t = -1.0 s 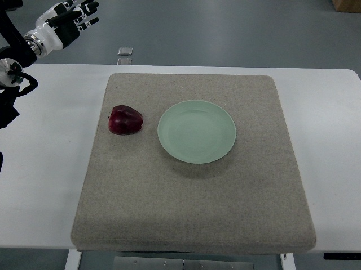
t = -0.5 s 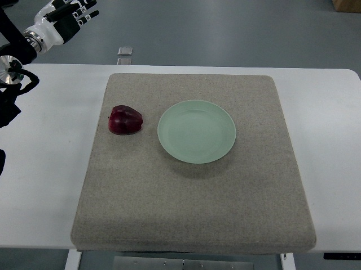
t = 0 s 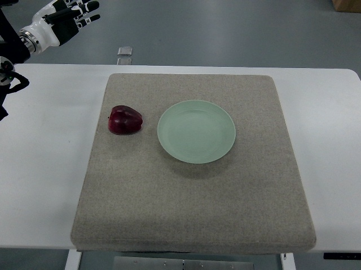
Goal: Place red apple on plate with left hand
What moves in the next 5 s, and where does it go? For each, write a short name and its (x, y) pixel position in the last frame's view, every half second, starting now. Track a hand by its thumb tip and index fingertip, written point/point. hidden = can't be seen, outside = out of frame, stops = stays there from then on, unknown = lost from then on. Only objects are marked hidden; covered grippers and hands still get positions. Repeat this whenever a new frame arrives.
red apple: (125, 120) (125, 120) (125, 120) (125, 120) (125, 120) (125, 115) (124, 104) (123, 92) (167, 96) (192, 113) (195, 128)
black and white robot hand: (98, 5)/(79, 0) (103, 42)/(100, 7) (107, 81)/(118, 40) (109, 114)/(131, 75) (111, 131)/(138, 97) (115, 133)/(140, 103) (119, 121)/(140, 96) (123, 110)/(141, 90) (168, 113)/(187, 94) (192, 130)/(212, 112) (195, 142)/(218, 119)

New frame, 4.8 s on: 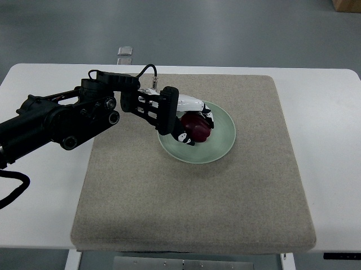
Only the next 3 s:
black and white robot hand: (194, 144)/(213, 127) (197, 140)/(225, 107) (197, 108)/(219, 63) (165, 48)/(170, 18) (122, 16)/(119, 1) (96, 16)/(104, 0) (81, 20)/(102, 1)

